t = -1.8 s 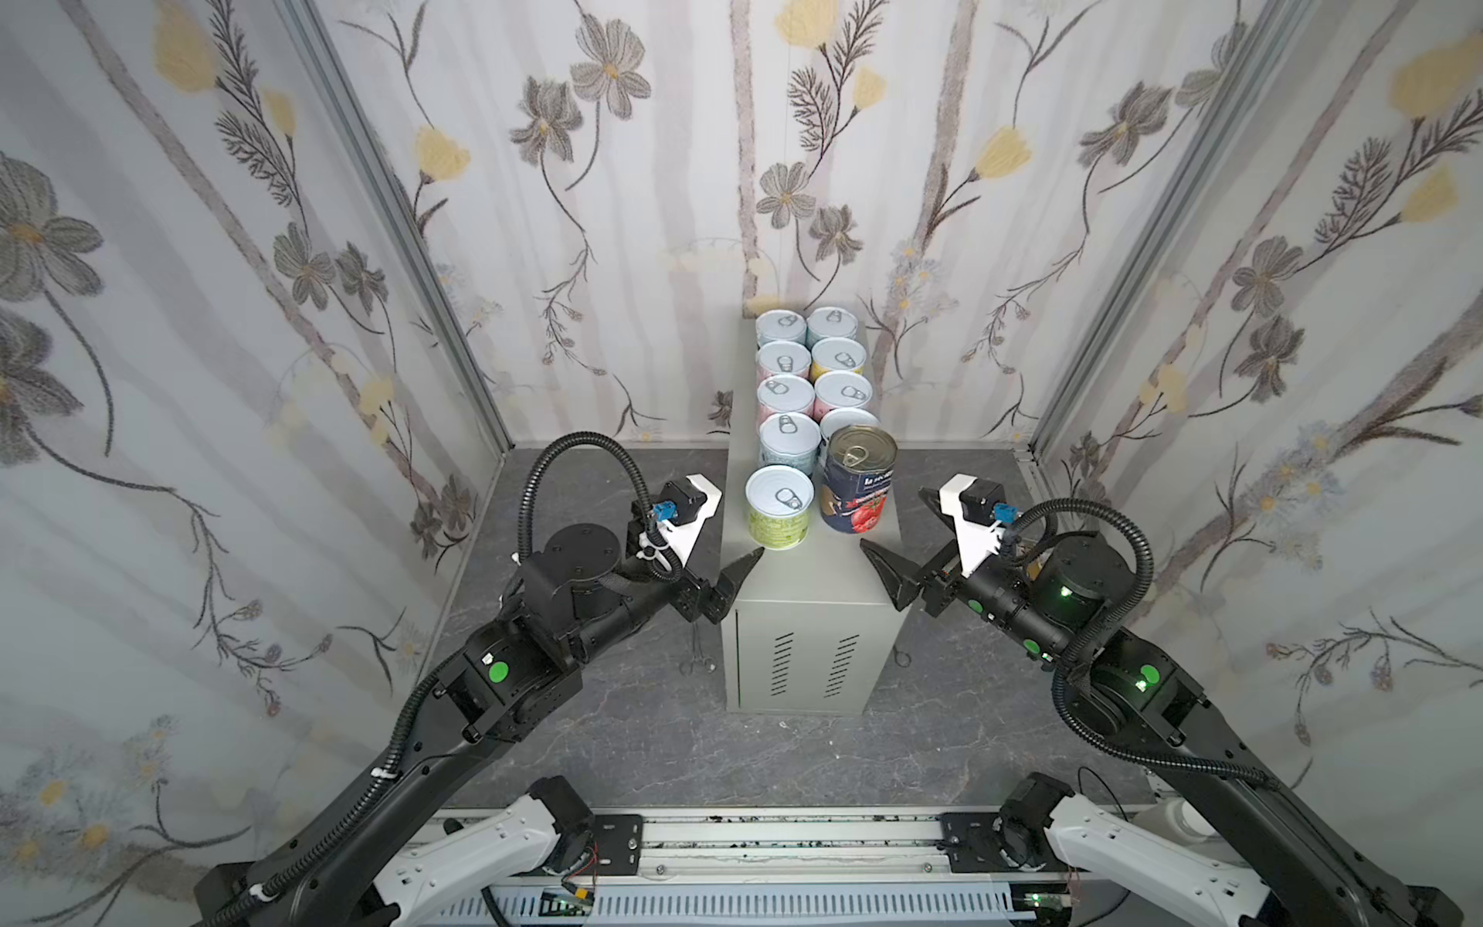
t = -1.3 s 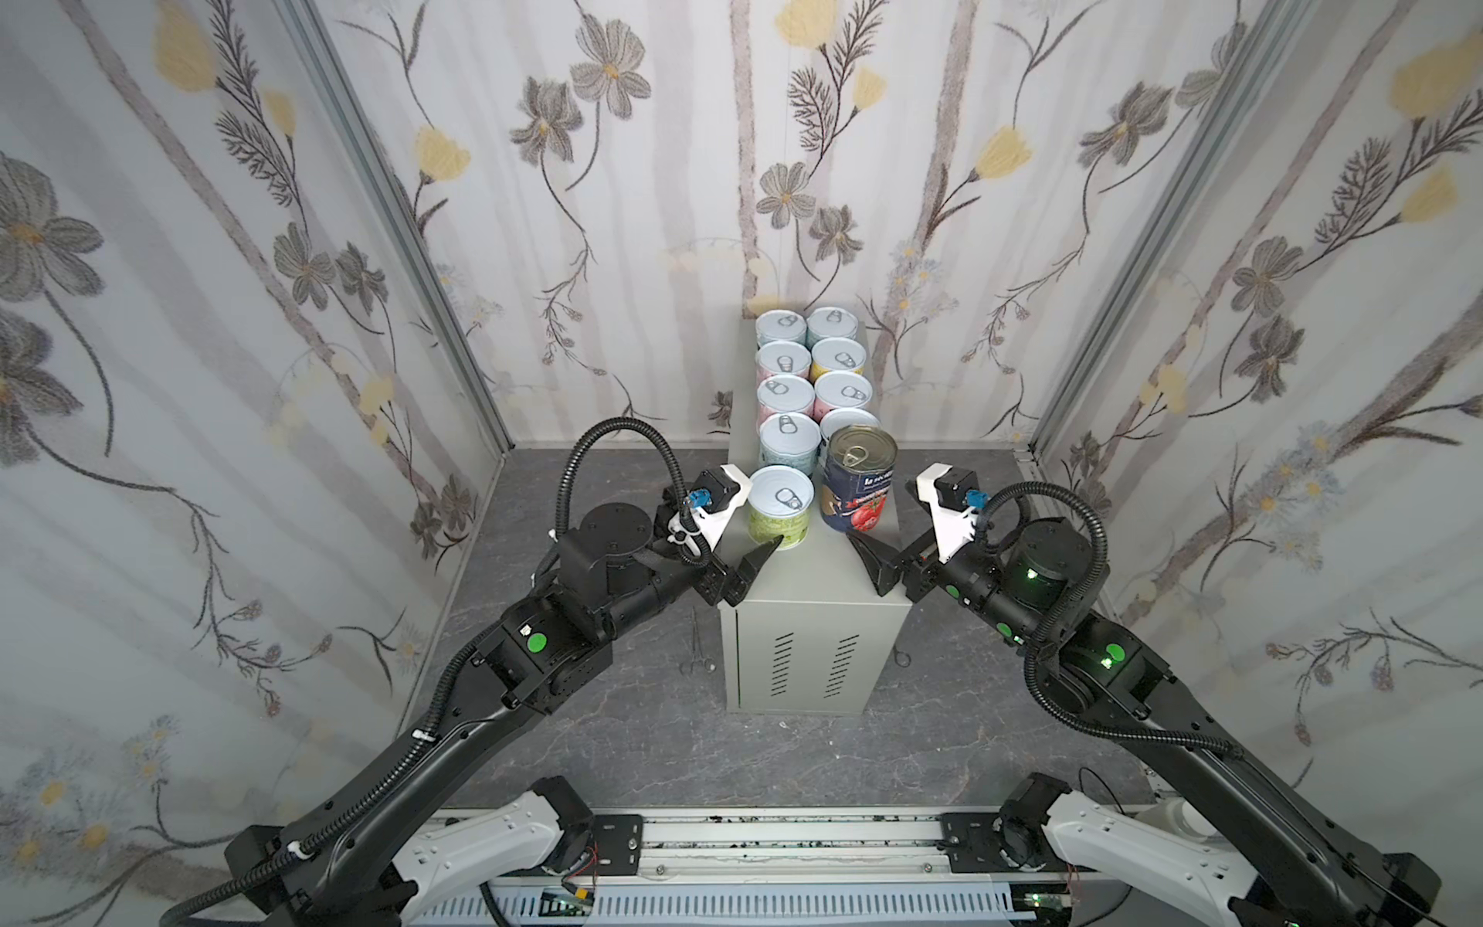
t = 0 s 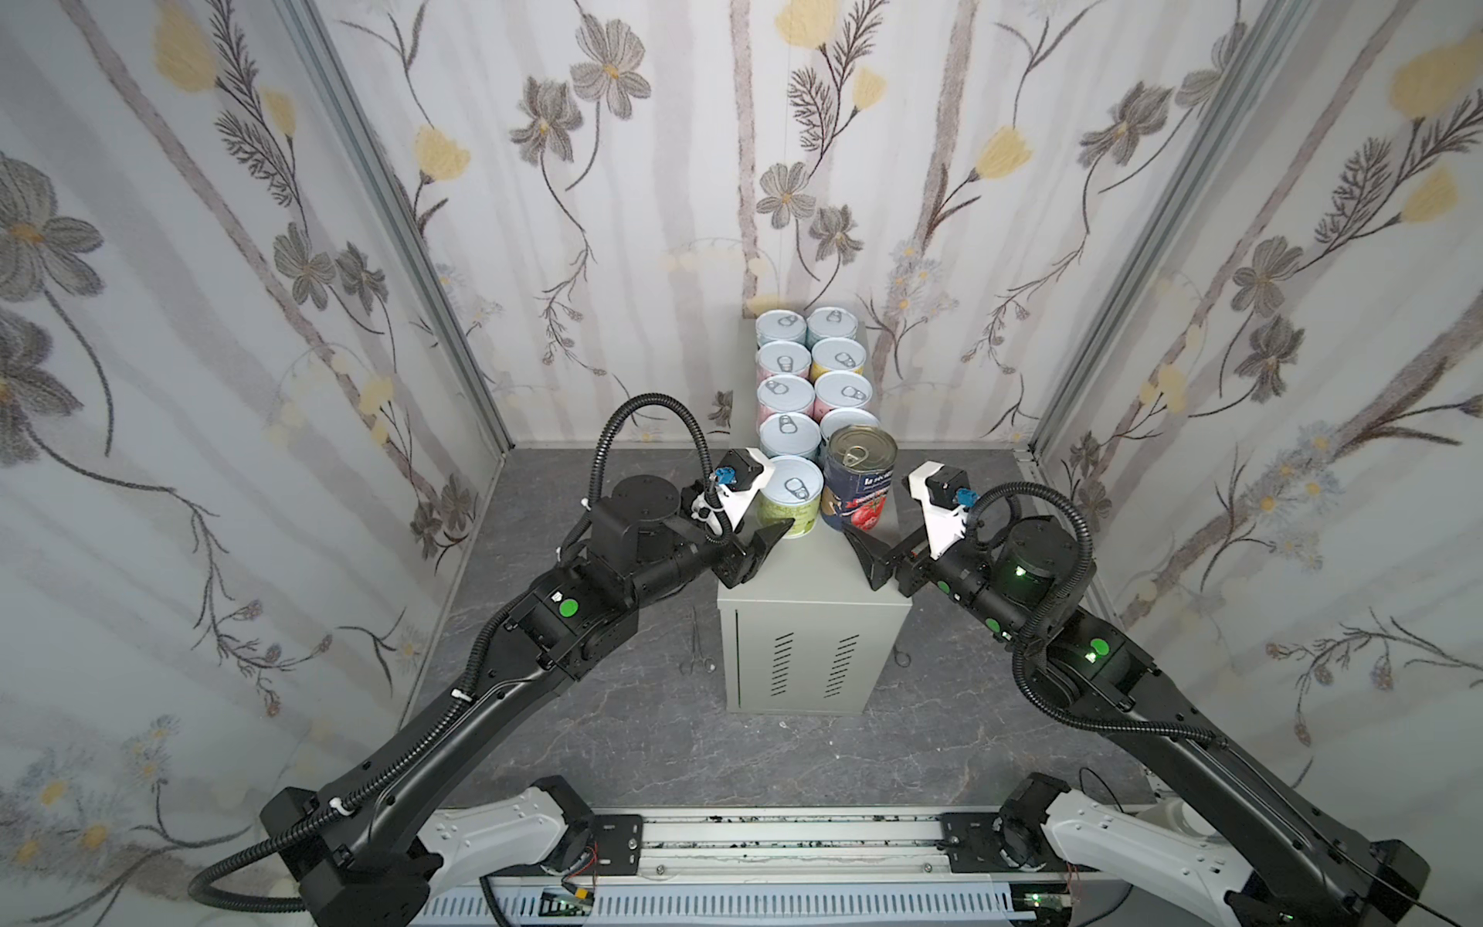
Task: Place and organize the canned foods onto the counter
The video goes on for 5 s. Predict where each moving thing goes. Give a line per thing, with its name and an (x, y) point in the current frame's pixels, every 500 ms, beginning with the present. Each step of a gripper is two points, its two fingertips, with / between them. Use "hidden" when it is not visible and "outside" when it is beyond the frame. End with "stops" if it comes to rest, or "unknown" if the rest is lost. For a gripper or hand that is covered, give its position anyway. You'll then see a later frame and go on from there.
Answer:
robot's left gripper: (762, 486)/(792, 521) (763, 484)/(793, 518) (760, 482)/(791, 515) (758, 480)/(789, 514) (759, 481)/(790, 514) (762, 482)/(792, 514) (765, 482)/(795, 515) (762, 480)/(796, 517) (711, 450)/(765, 494) (670, 397)/(735, 424) (668, 364)/(730, 384)
robot's right gripper: (843, 525)/(901, 482) (844, 526)/(901, 483) (843, 525)/(900, 482) (842, 524)/(900, 481) (841, 523)/(899, 480) (841, 523)/(898, 480) (840, 523)/(898, 480) (838, 521)/(895, 478) (858, 531)/(916, 483) (912, 474)/(990, 443) (931, 398)/(1009, 380)

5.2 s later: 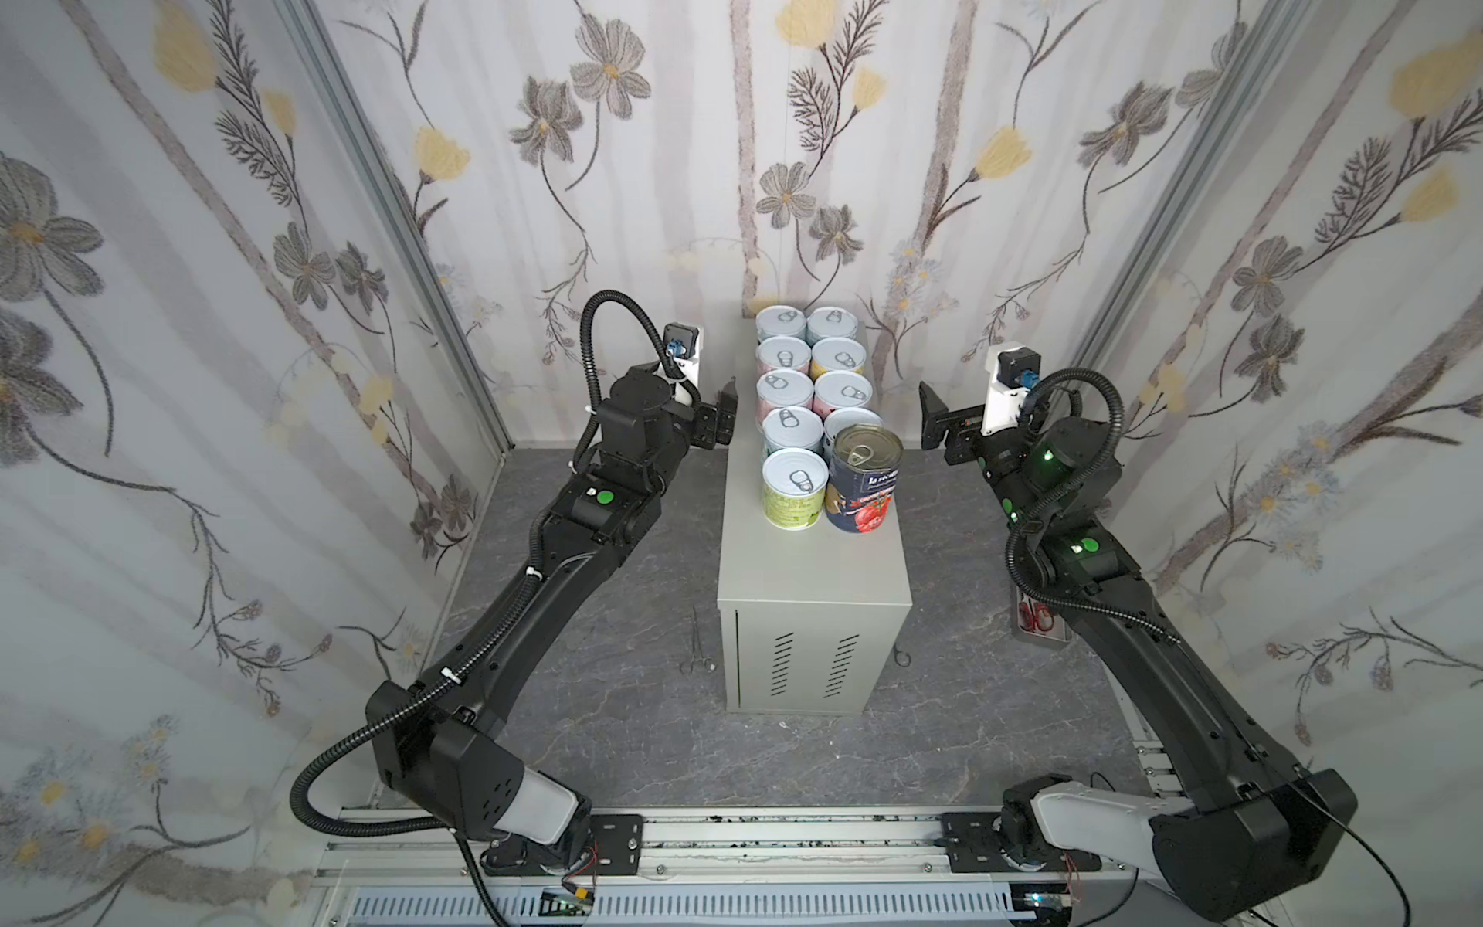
robot's left gripper: (670, 361)/(731, 381) (685, 358)/(742, 379) (697, 359)/(752, 381) (701, 365)/(756, 385) stops
robot's right gripper: (922, 385)/(997, 366) (891, 375)/(957, 354) (875, 374)/(937, 352) (872, 376)/(932, 355) stops

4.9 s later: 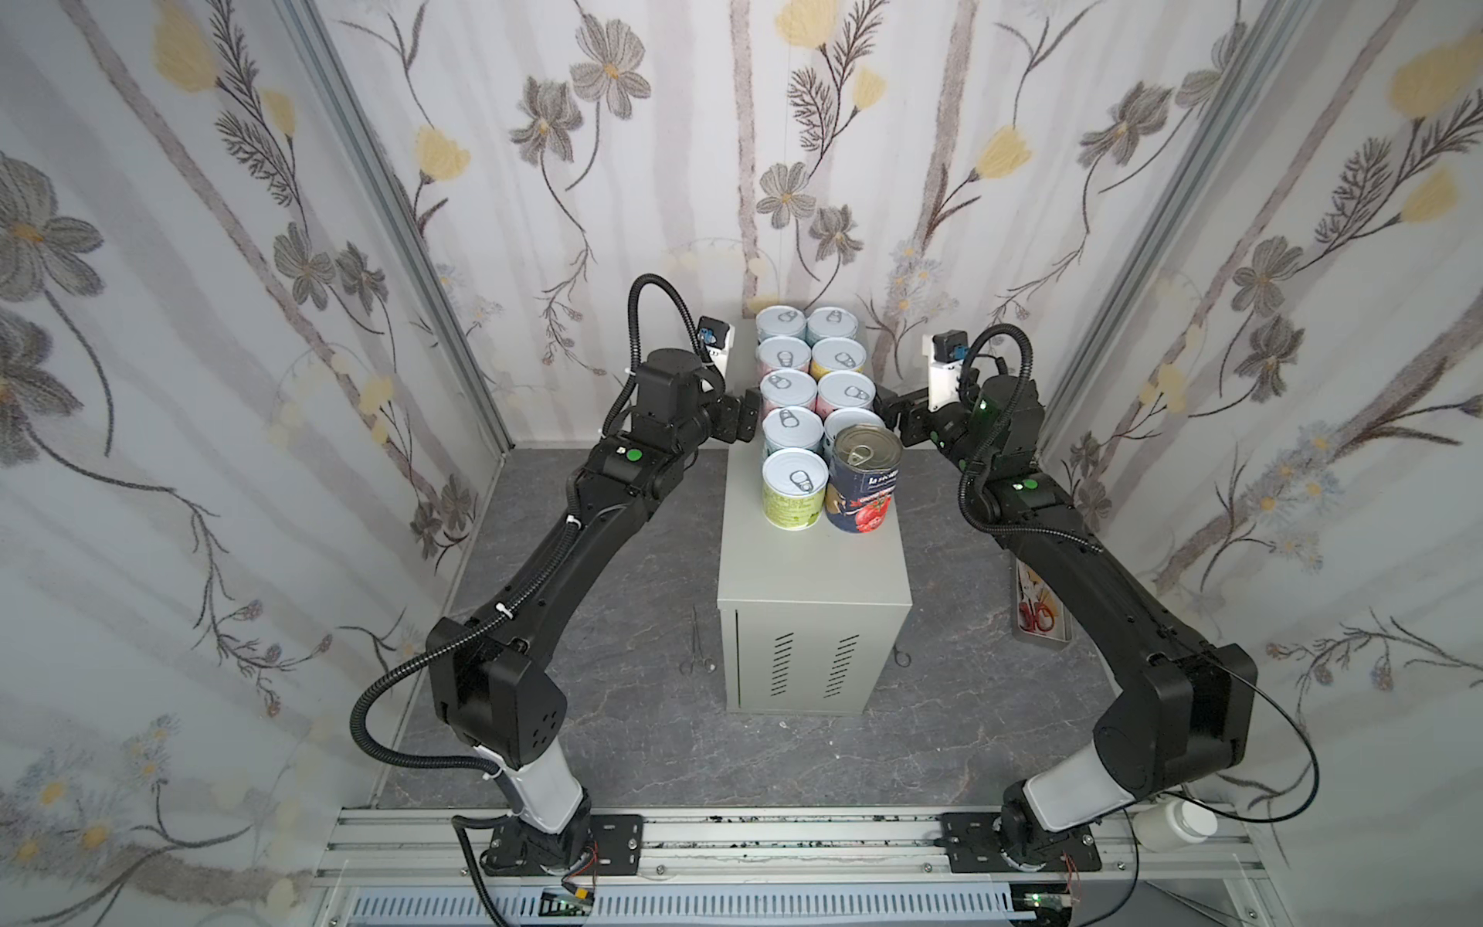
robot's left gripper: (707, 370)/(761, 391) (651, 376)/(714, 393) (598, 453)/(660, 456) (574, 524)/(635, 519) (556, 573)/(615, 562) (543, 579)/(602, 565) (544, 562)/(602, 551) stops
robot's right gripper: (868, 385)/(927, 364) (877, 388)/(938, 368) (918, 460)/(982, 448) (934, 541)/(996, 538) (949, 578)/(1010, 582) (953, 562)/(1015, 568) stops

